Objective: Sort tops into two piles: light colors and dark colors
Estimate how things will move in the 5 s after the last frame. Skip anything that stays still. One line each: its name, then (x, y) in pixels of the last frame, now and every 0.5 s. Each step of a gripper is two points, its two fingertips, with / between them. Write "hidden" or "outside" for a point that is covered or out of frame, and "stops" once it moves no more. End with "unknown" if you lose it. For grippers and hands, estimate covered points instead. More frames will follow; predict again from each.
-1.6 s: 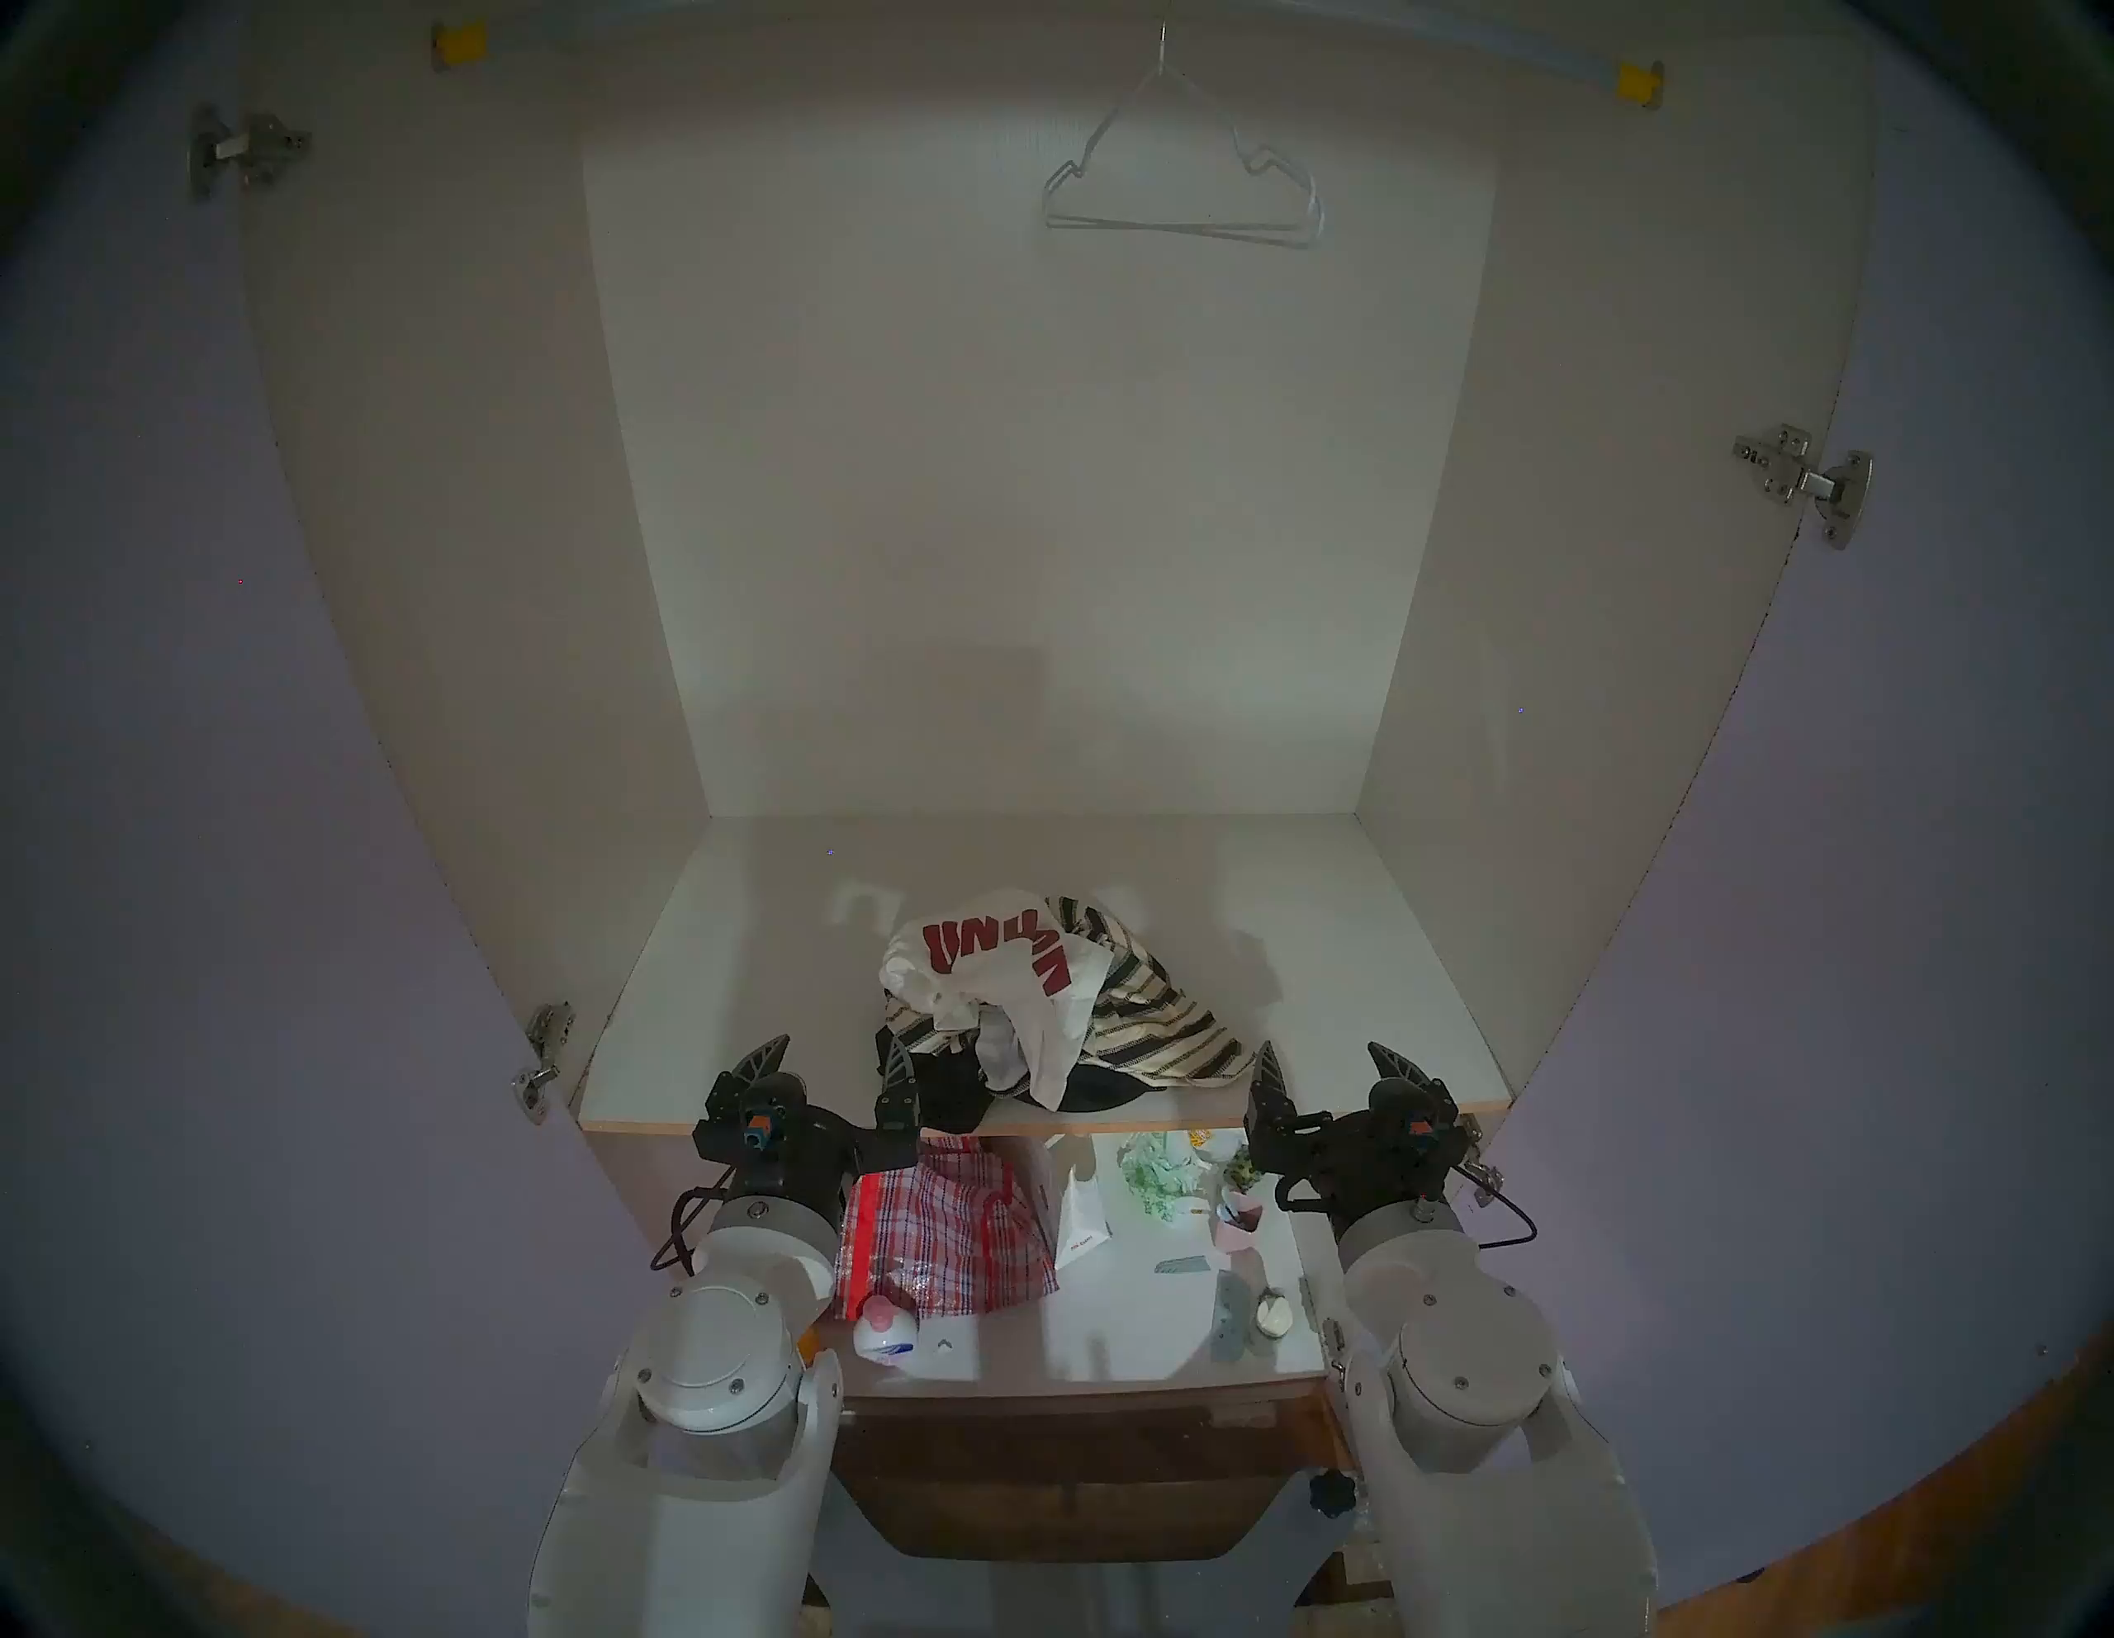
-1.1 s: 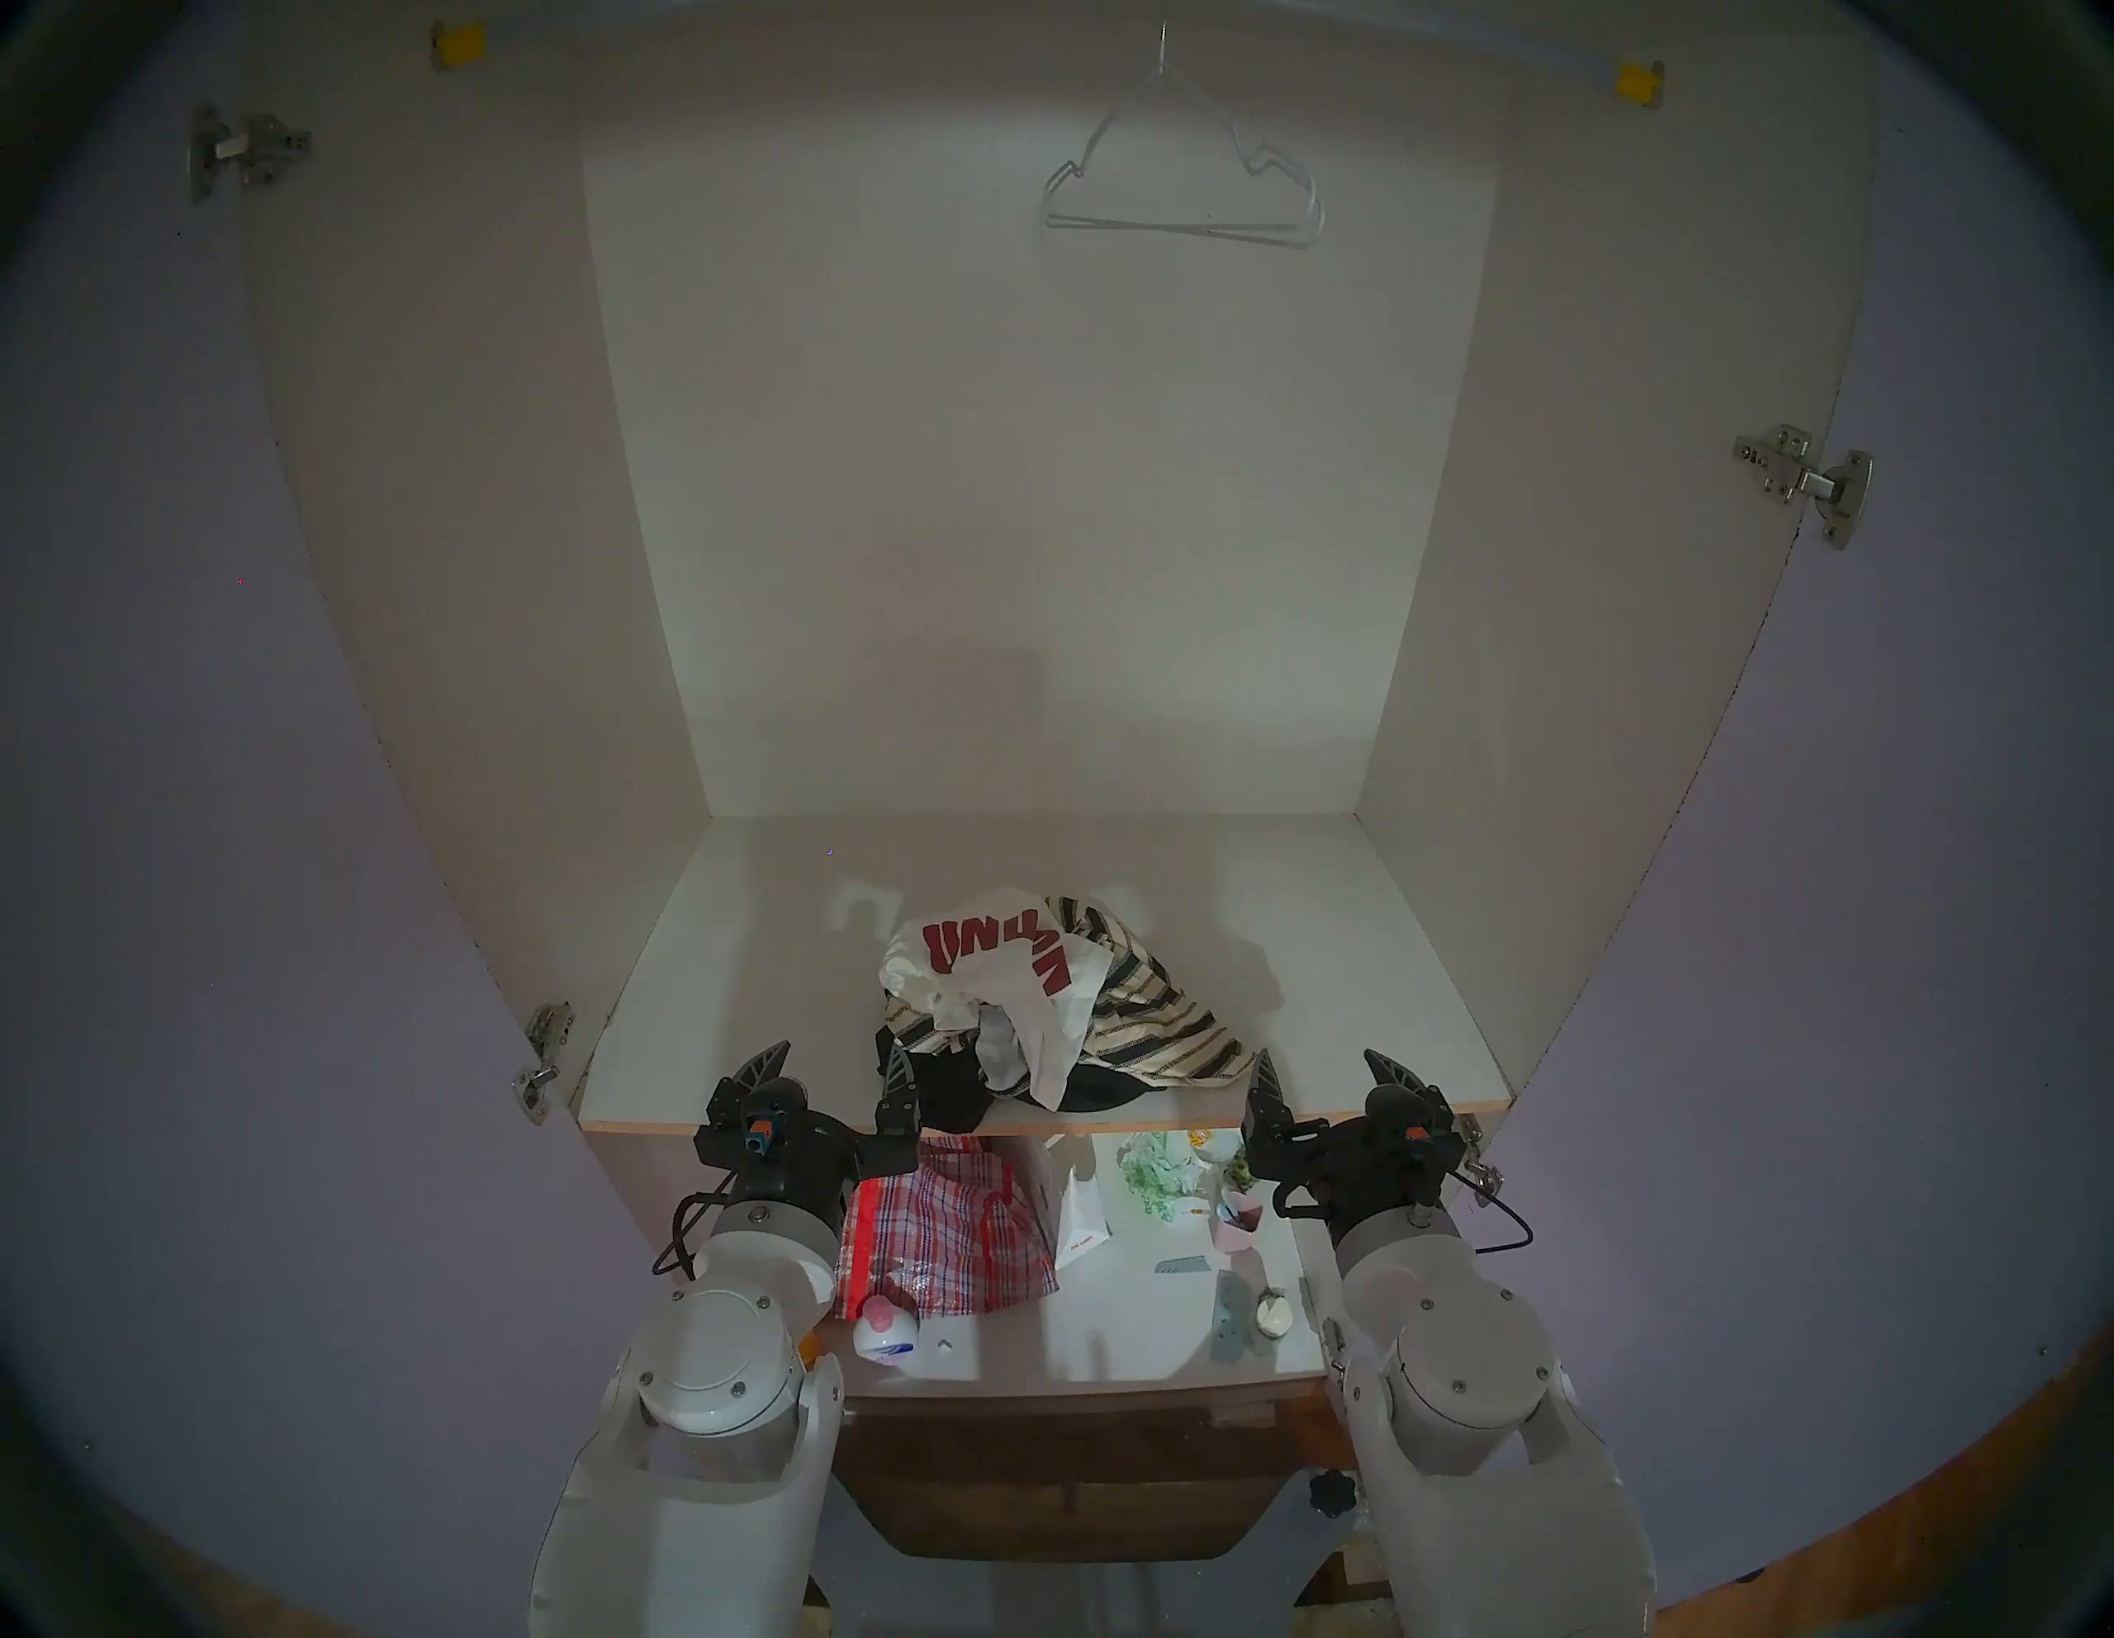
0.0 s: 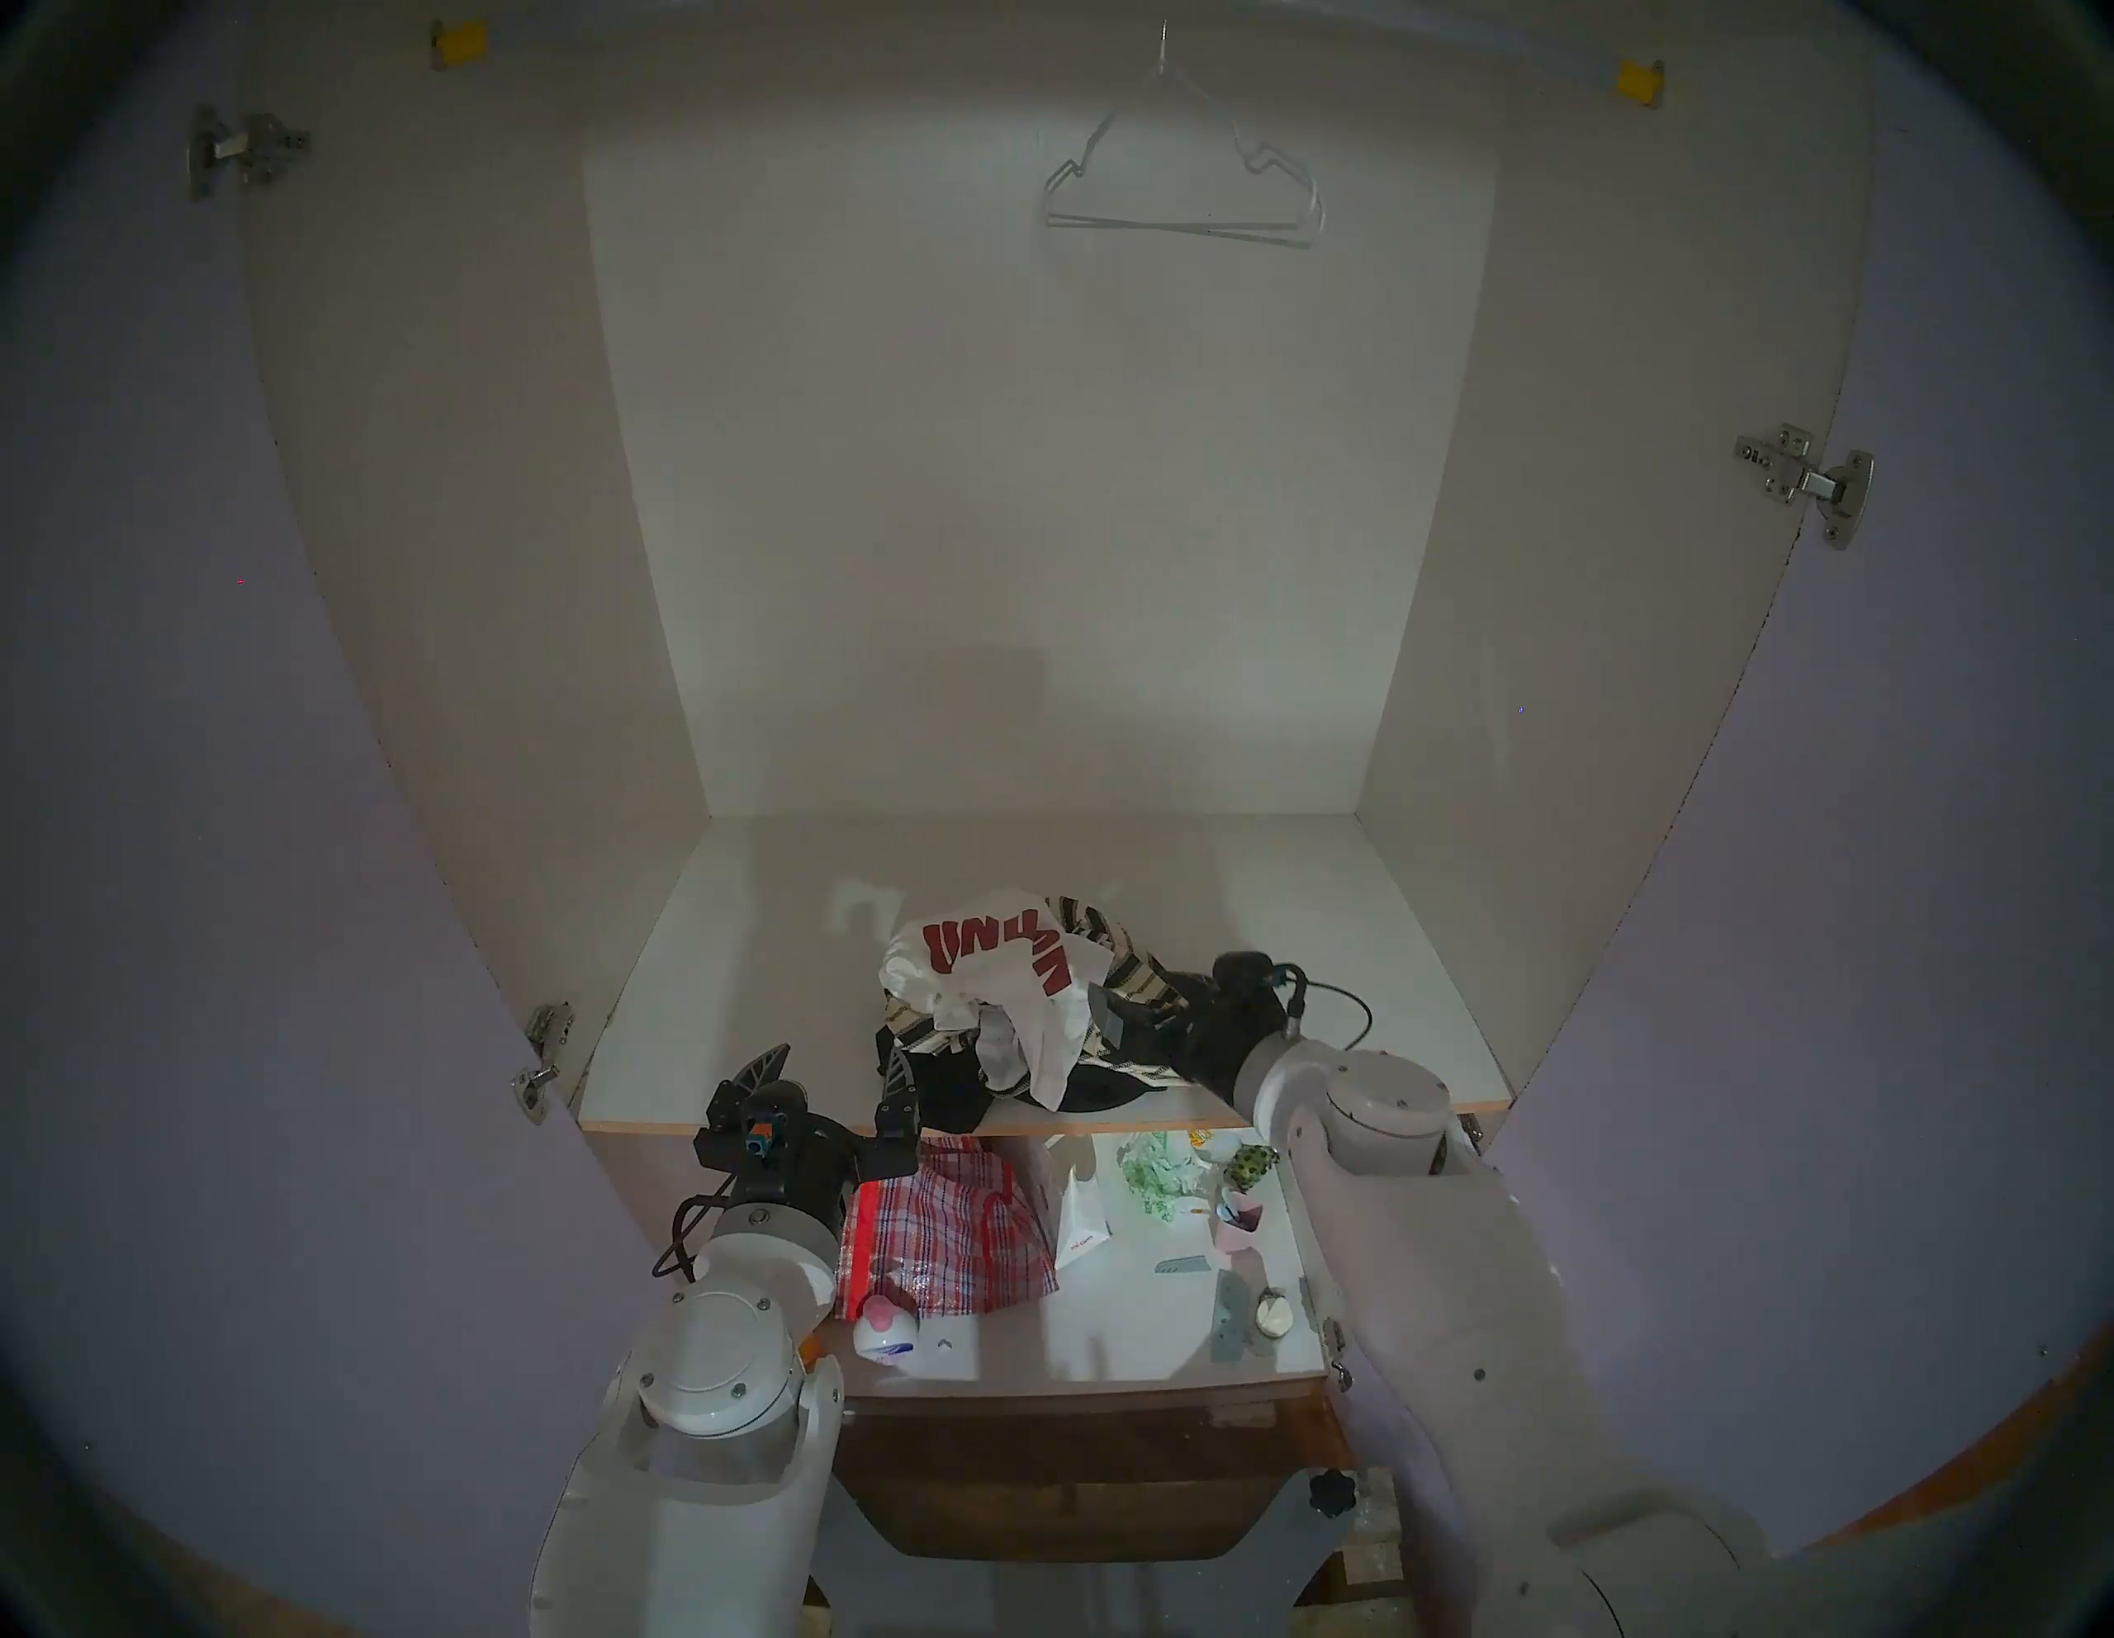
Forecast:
white top with red lettering: (998, 978) (992, 973) (985, 968) (979, 964) (979, 966) (997, 984) (994, 984) (991, 981) (989, 967) (998, 938) (1105, 847)
robot's right gripper: (1161, 982)/(1093, 995) (1089, 1006)/(1028, 1020) (1046, 974)/(983, 996) (1025, 952)/(1023, 954) (1014, 990)/(1011, 992) (1090, 1018)/(1027, 1059) (1075, 960)/(1010, 999) (1088, 960)/(1022, 998) (1049, 962)/(1046, 963) (1072, 858)/(1069, 859) (1159, 711)/(1156, 712)

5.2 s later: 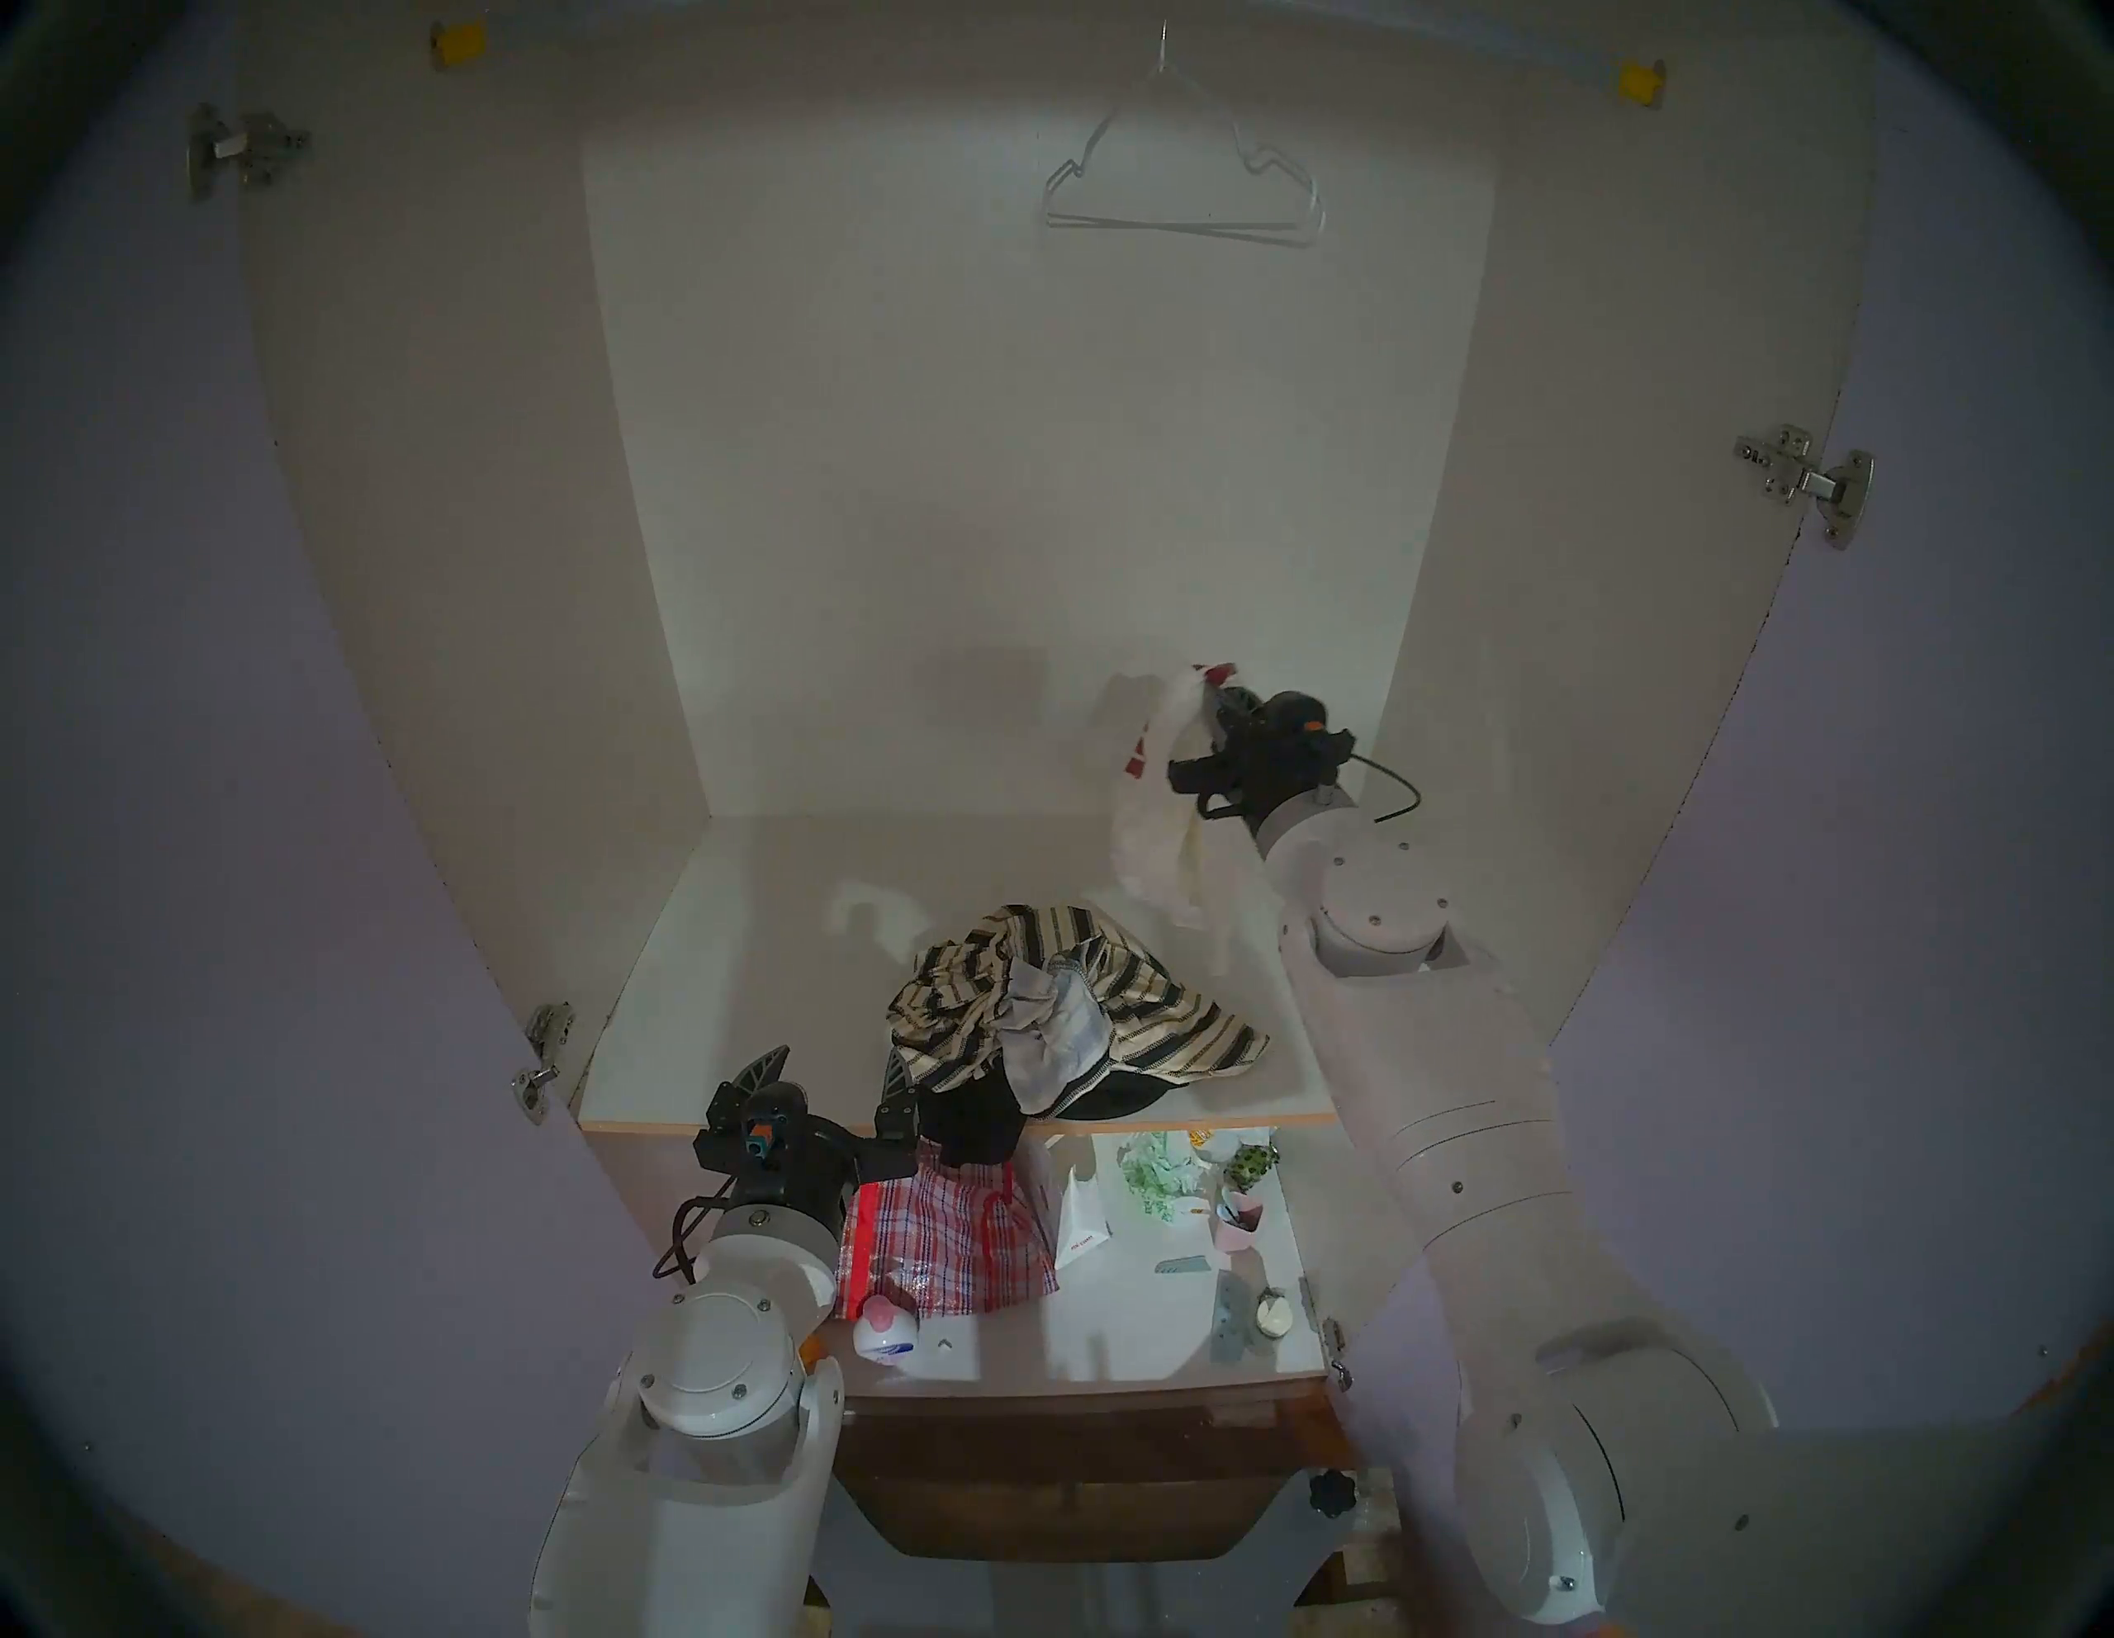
white top with red lettering: (1169, 799) (1351, 836) (1334, 951) (1364, 987) stops
robot's left gripper: (789, 1053)/(890, 1054) (789, 1052)/(890, 1053) (790, 1053)/(891, 1054) (791, 1052)/(892, 1057) (795, 1051)/(896, 1059) (796, 1052)/(897, 1059) (798, 1051)/(898, 1059) (821, 1044)/(914, 1080) (1061, 1039)/(1147, 1077) (1124, 1046)/(1198, 1094) (1034, 945)/(1105, 978)
robot's right gripper: (1220, 675)/(1216, 676) (1388, 694)/(1385, 694) (1381, 864)/(1378, 863) (1446, 887)/(1436, 883) (1415, 910)/(1357, 860) (1452, 904)/(1390, 851) (1401, 839)/(1329, 806) stops

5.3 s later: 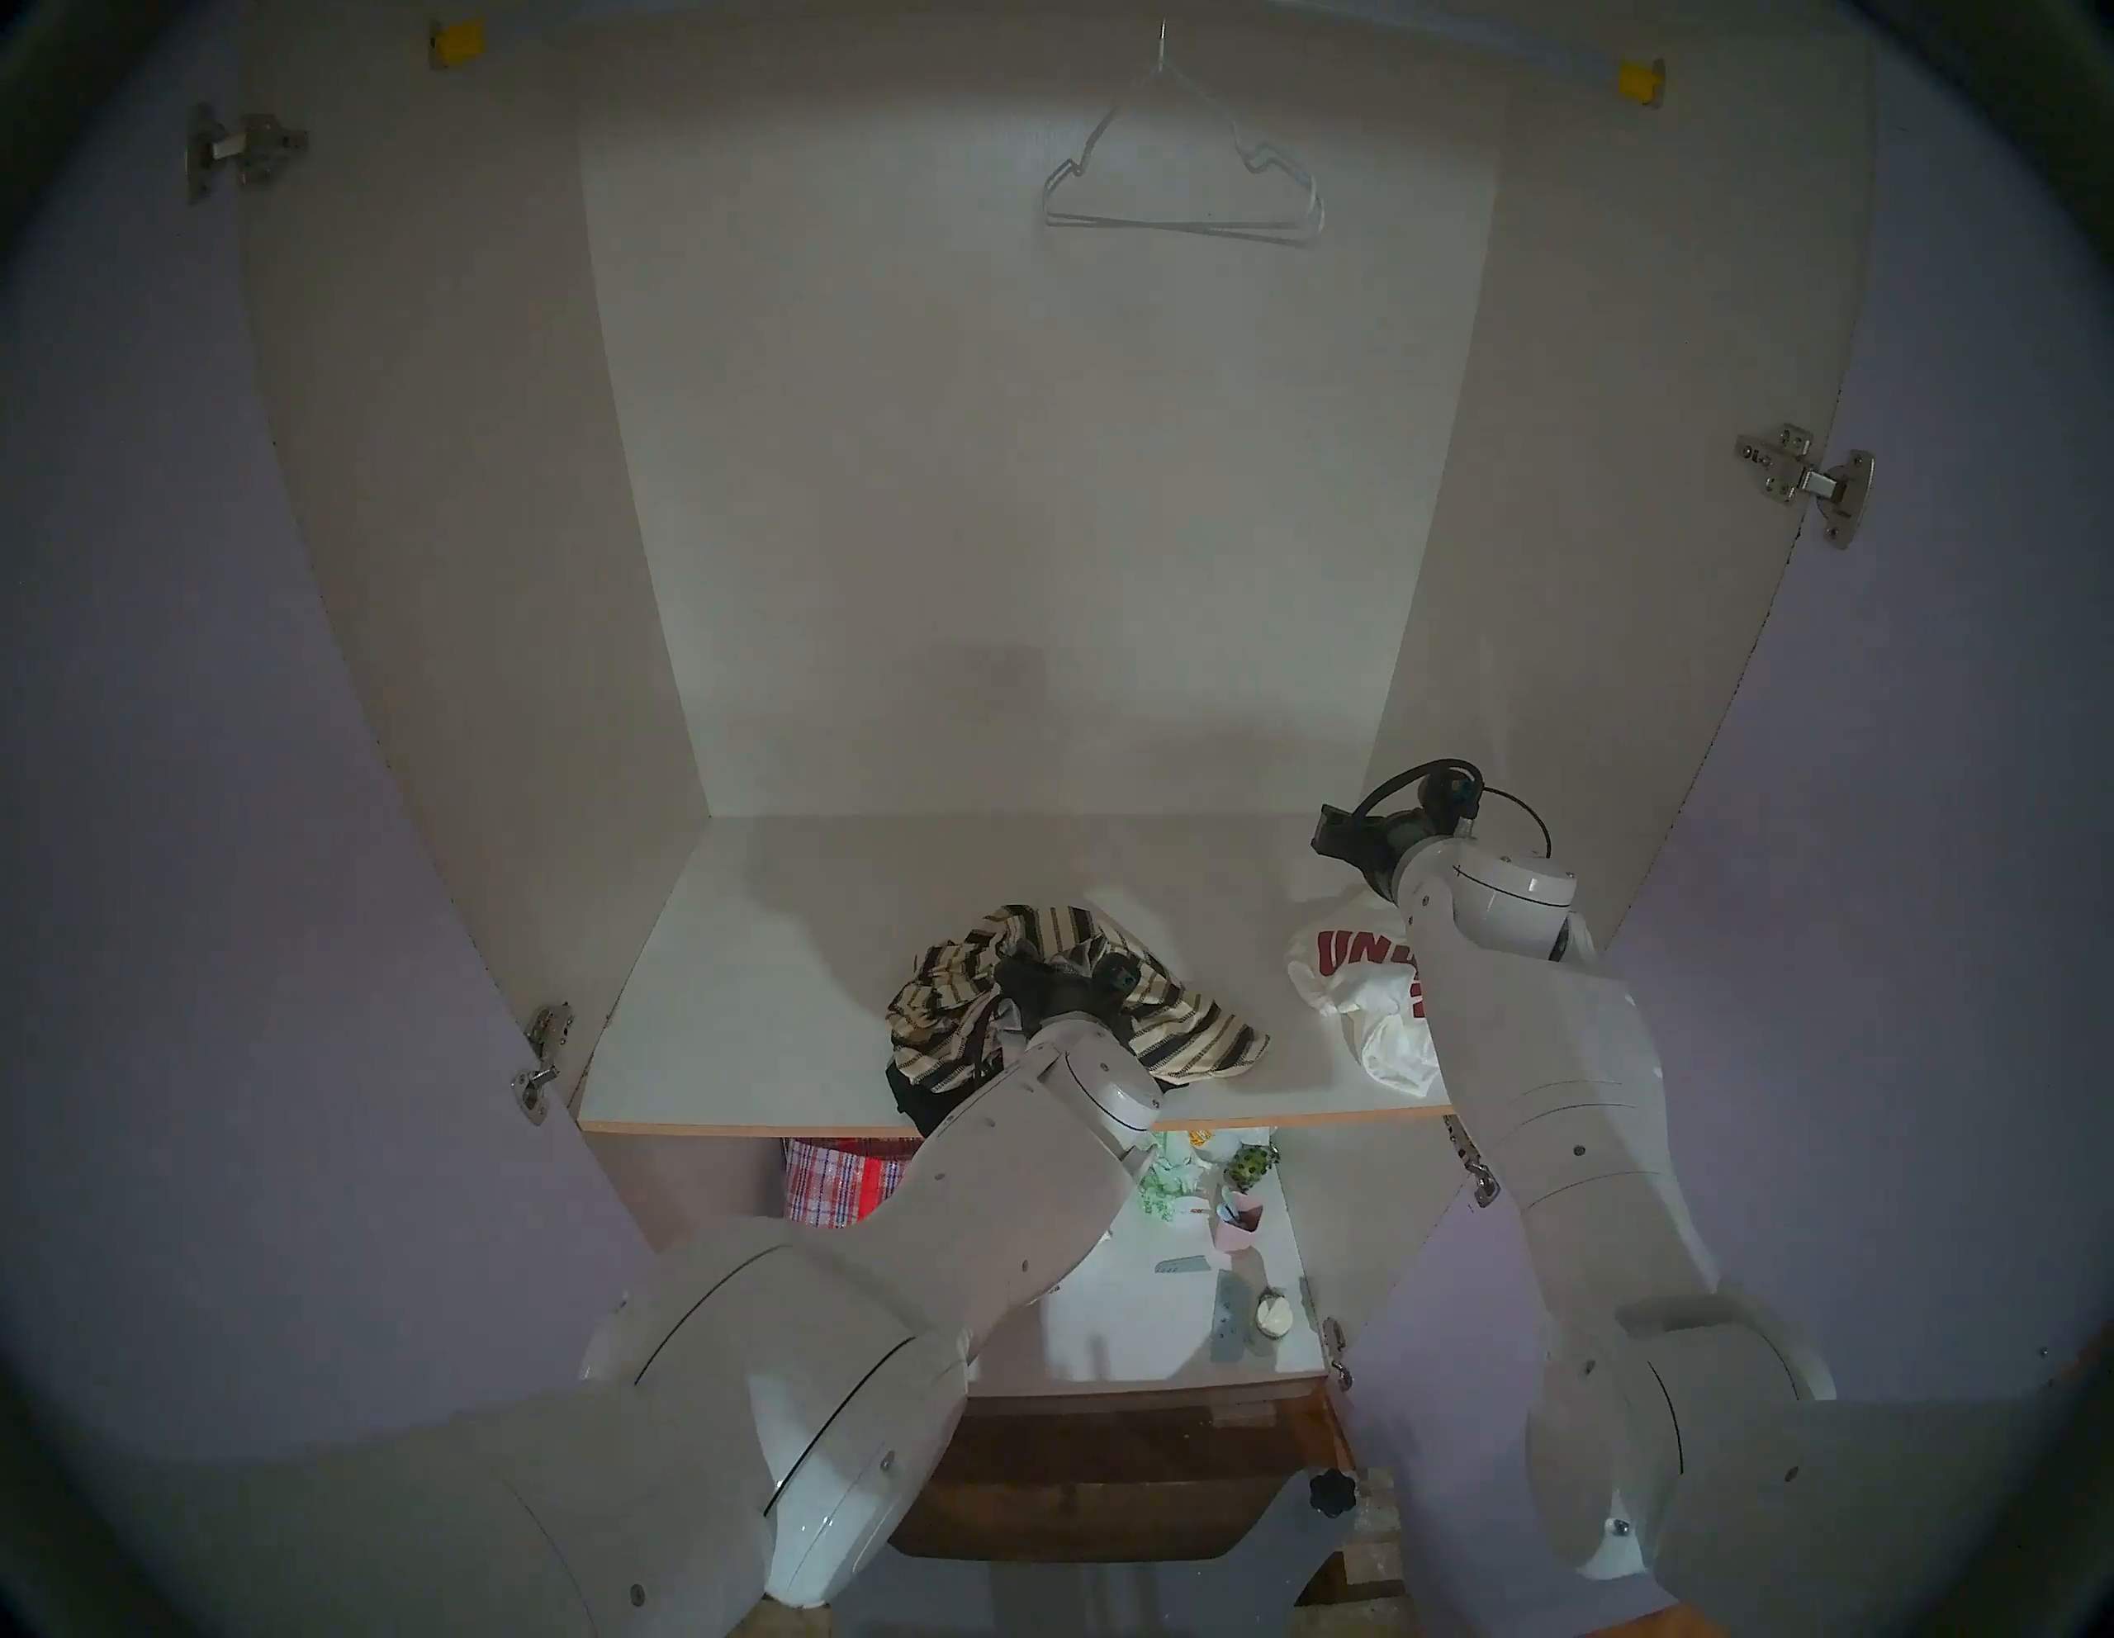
black and cream striped top: (1064, 1004) (1047, 971) (995, 929) (851, 876) (777, 925) (770, 946) stops
robot's left gripper: (1034, 948)/(1095, 992) (1024, 857)/(1027, 858) (949, 796)/(953, 796) (749, 705)/(752, 705) (846, 819)/(849, 821) (767, 819)/(769, 821) (799, 847)/(845, 906) (975, 875)/(1016, 944) (1000, 956)/(1043, 1033) (1009, 994)/(1049, 1068) (1020, 984)/(1053, 1056)

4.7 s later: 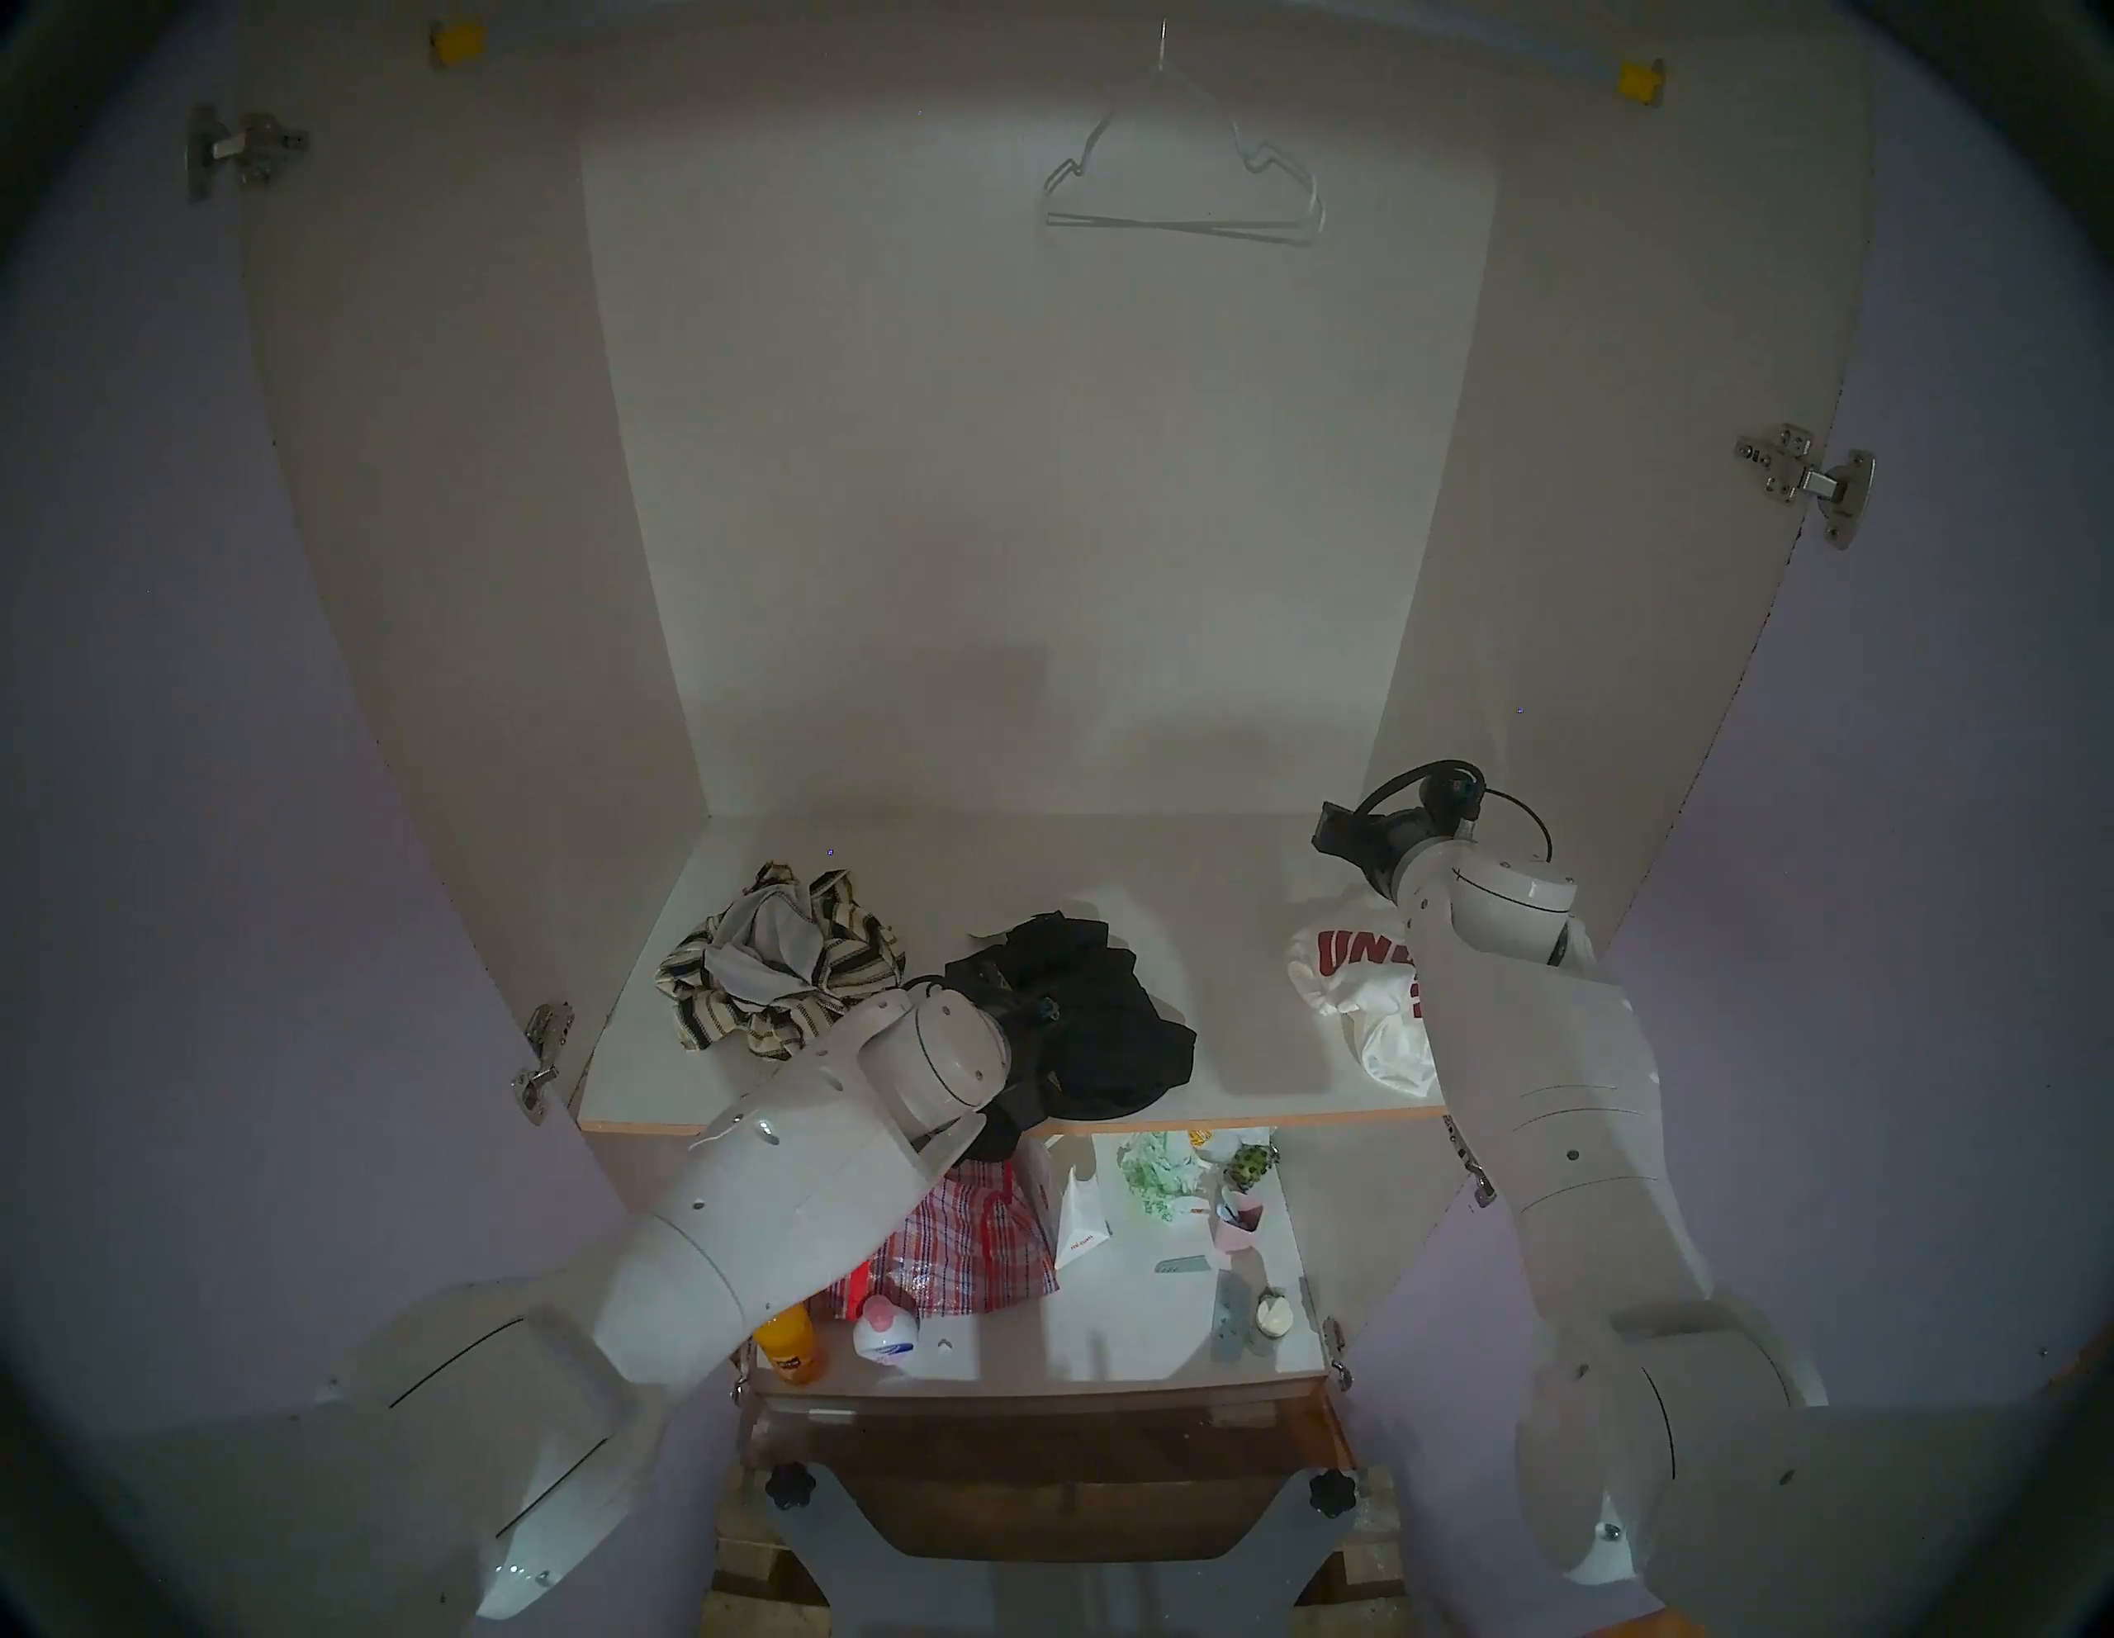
black top: (1037, 1037) (1034, 1030) (1034, 997) (945, 929) (871, 892) (837, 905) (878, 938) (878, 966) (844, 975) stops
robot's left gripper: (1015, 998)/(1055, 1070) (1005, 998)/(1032, 1068) (1029, 924)/(1032, 928) (882, 780)/(886, 782) (716, 737)/(721, 738) (706, 776)/(770, 825) (830, 738)/(889, 805) (758, 883)/(777, 965) (828, 850)/(800, 928) (822, 828)/(754, 871) (860, 845)/(788, 878)

